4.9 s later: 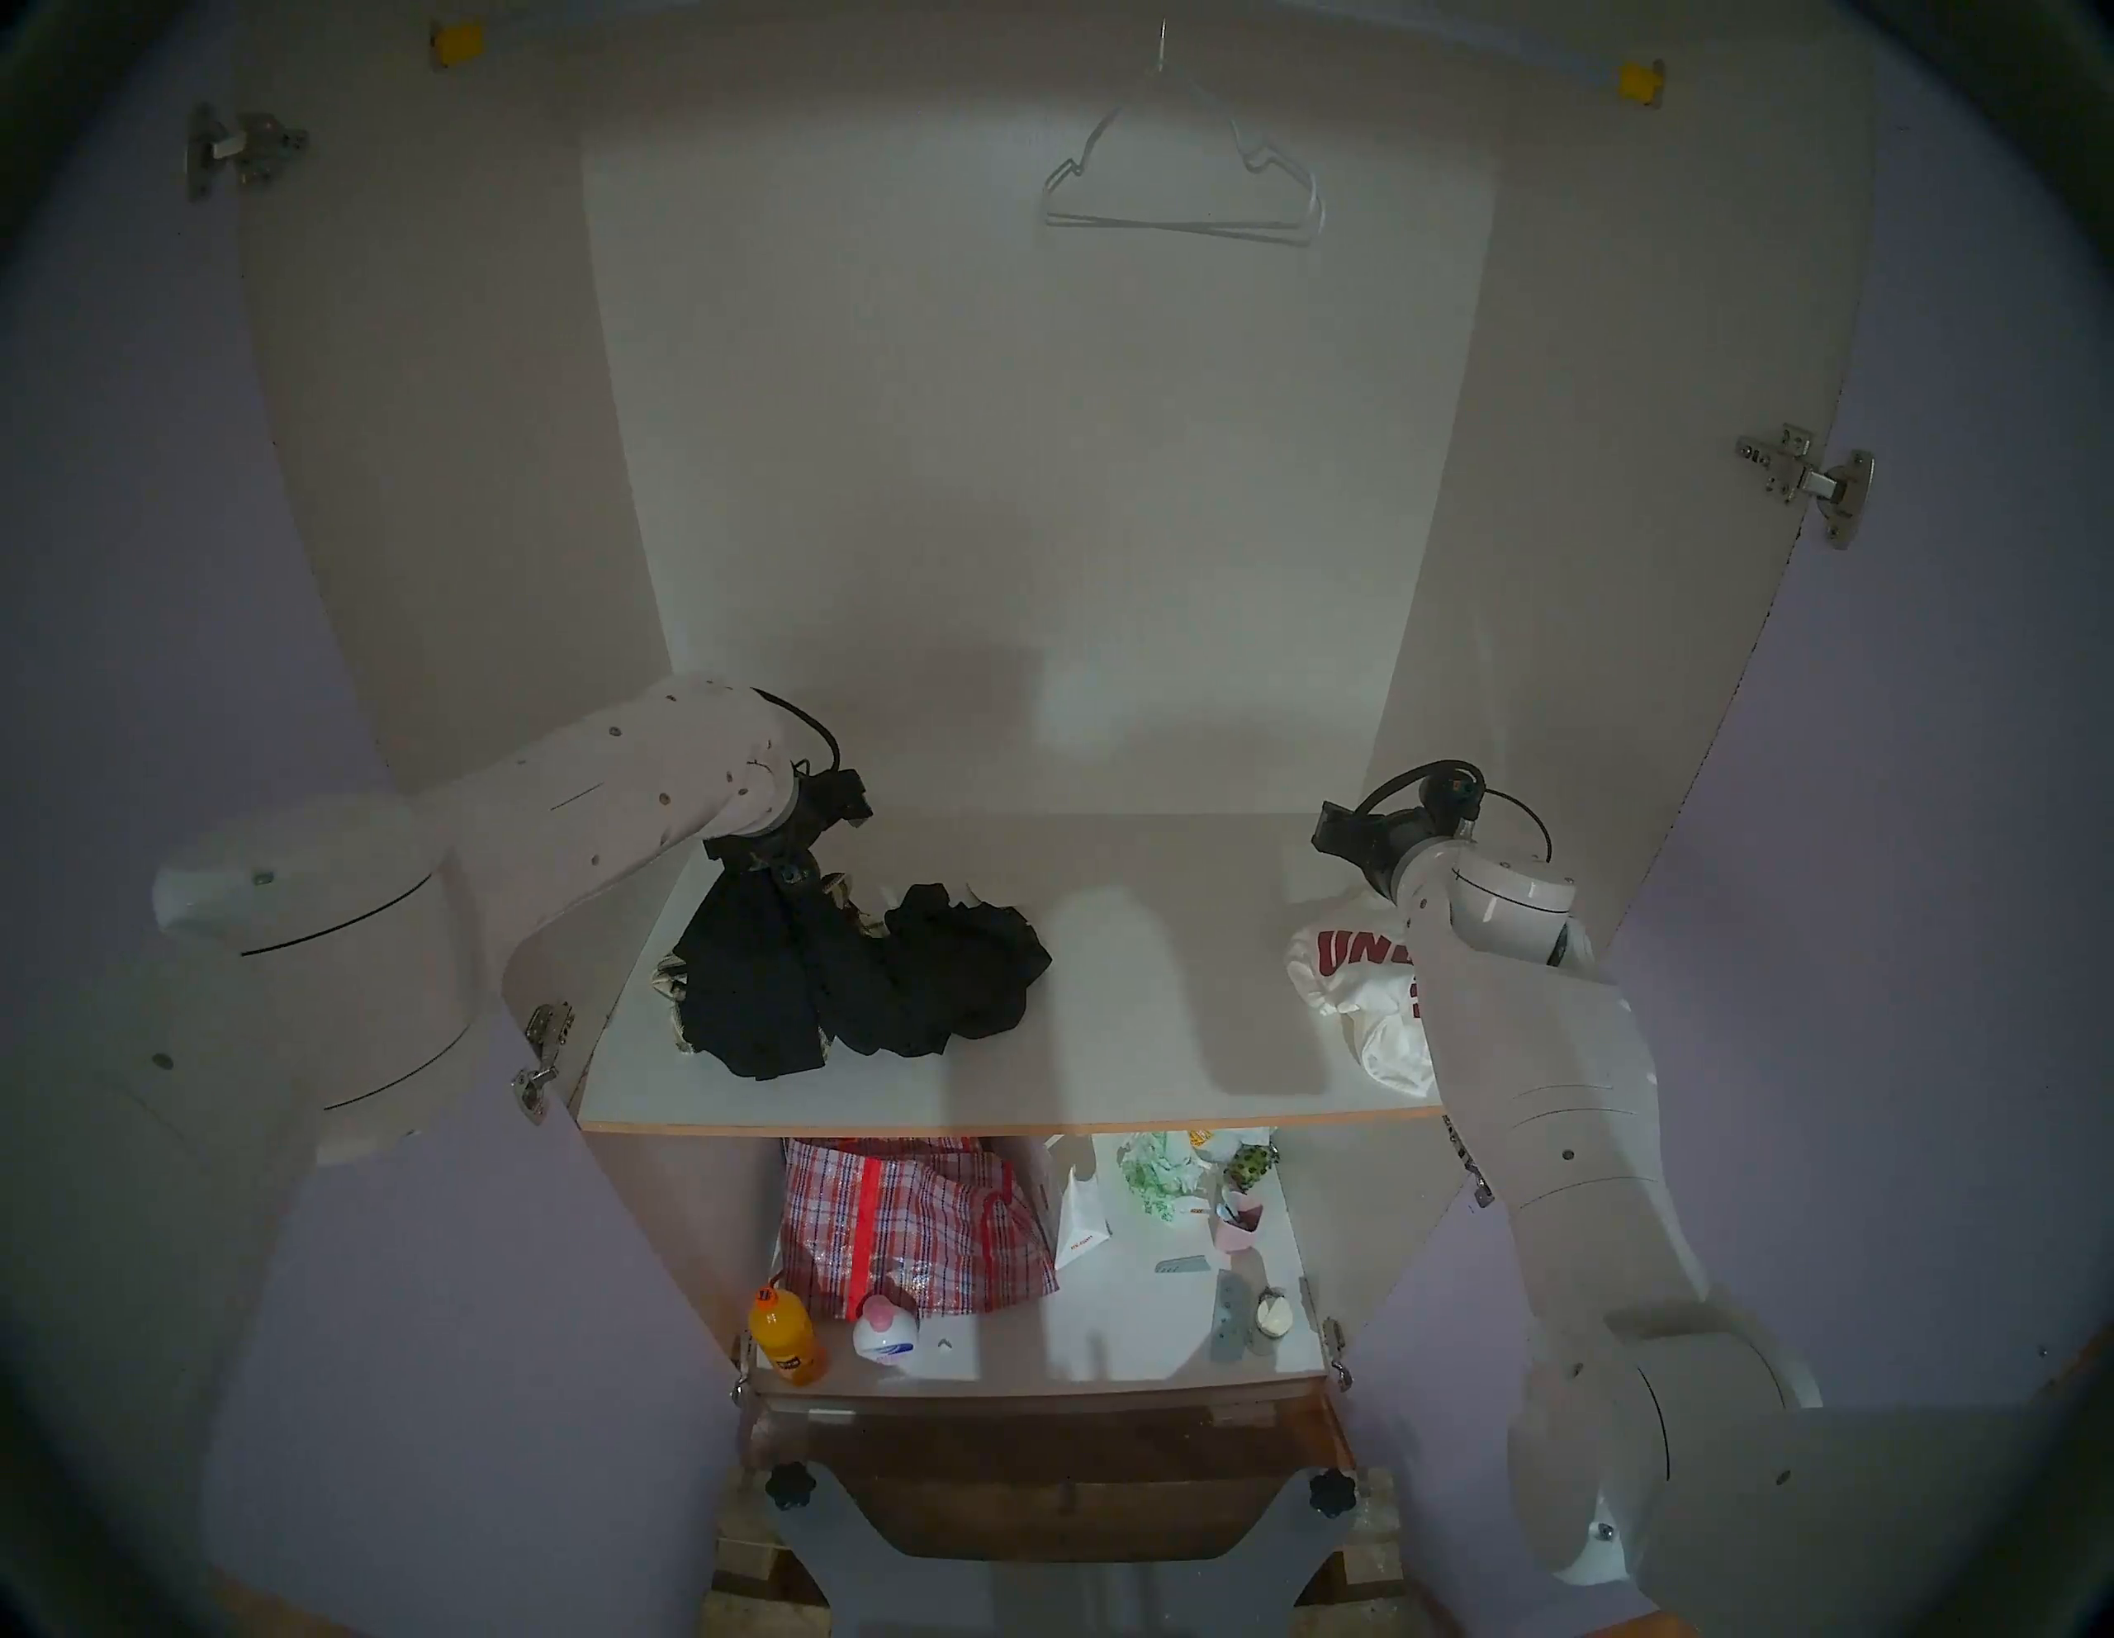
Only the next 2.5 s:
robot's left gripper: (855, 833)/(784, 867) (932, 814)/(863, 853) (913, 878)/(831, 888) (945, 855)/(867, 874) (974, 786)/(929, 854) (950, 668)/(971, 748)

